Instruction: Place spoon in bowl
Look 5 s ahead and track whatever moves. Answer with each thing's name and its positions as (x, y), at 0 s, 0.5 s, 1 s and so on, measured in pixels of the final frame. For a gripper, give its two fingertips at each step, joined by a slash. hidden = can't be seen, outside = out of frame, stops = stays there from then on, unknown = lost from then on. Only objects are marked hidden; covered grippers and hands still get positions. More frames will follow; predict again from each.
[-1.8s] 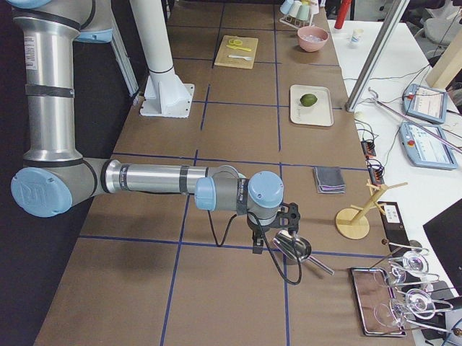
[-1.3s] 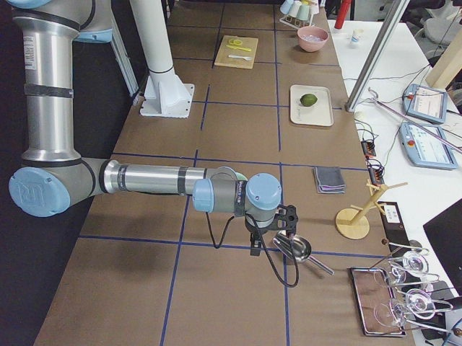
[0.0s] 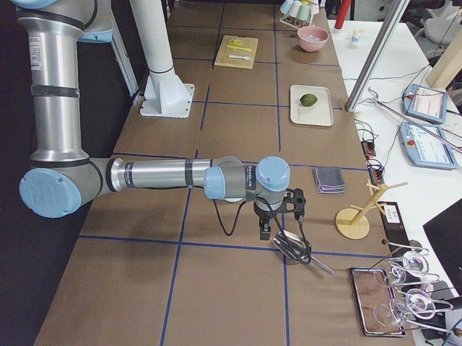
light green bowl: (233, 188) (233, 188) (233, 188) (233, 188) (233, 188) (238, 170) (243, 148) (247, 128) (246, 113) (246, 98) (245, 93)
robot's right gripper: (264, 209)/(264, 234) (251, 193)/(249, 215) (240, 184)/(236, 204) (232, 190)/(229, 209) (230, 193)/(229, 206) (230, 194)/(230, 195) (237, 167)/(237, 168) (246, 133)/(246, 134) (248, 94)/(247, 95) (243, 94)/(243, 95) (242, 100)/(242, 101)

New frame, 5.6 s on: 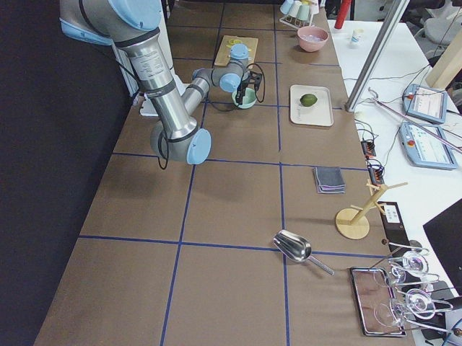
robot's left gripper: outside outside (257, 1)/(255, 7) (248, 14)/(247, 21) (246, 34)/(245, 41) (243, 44)/(242, 52) (243, 49)/(241, 57) (242, 51)/(241, 59) stops
robot's right gripper: (243, 96)/(241, 103) (244, 90)/(240, 103) (246, 92)/(242, 105) (262, 101)/(260, 115) (273, 123)/(276, 140) (271, 139)/(275, 157) stops

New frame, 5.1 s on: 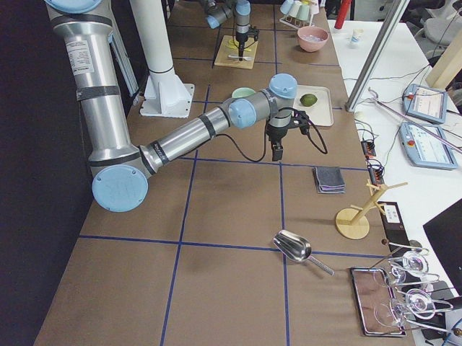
white spoon: (240, 57) (240, 57) (240, 56) (240, 55) (240, 62) (240, 83) (239, 92) (238, 95) stops
robot's left gripper: (241, 54)/(240, 60) (241, 57)/(241, 59) (240, 56)/(240, 57) (238, 53)/(238, 54) (241, 66)/(241, 67) (240, 87)/(240, 88) (240, 89)/(240, 91) (239, 84)/(243, 92) (242, 64)/(245, 72) (251, 38)/(251, 46) (256, 20)/(254, 27)
robot's right gripper: (271, 141)/(275, 160) (271, 141)/(275, 160) (271, 141)/(275, 160) (272, 142)/(276, 161) (271, 146)/(275, 165) (267, 163)/(272, 183) (265, 169)/(270, 189) (265, 170)/(270, 190) (258, 183)/(262, 205) (251, 208)/(256, 233) (255, 215)/(258, 241)

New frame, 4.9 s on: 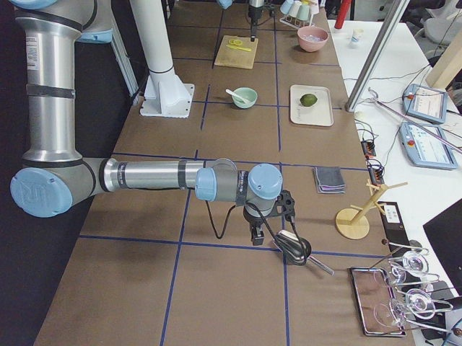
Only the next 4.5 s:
robot's left gripper: (255, 24)/(254, 32) (260, 7)/(257, 15) outside outside stops
robot's right gripper: (252, 216)/(256, 242) (261, 213)/(264, 239) (261, 215)/(264, 241) (262, 216)/(264, 242) (261, 214)/(263, 240) (260, 215)/(262, 241) (258, 216)/(260, 242) (255, 221)/(256, 247) stops

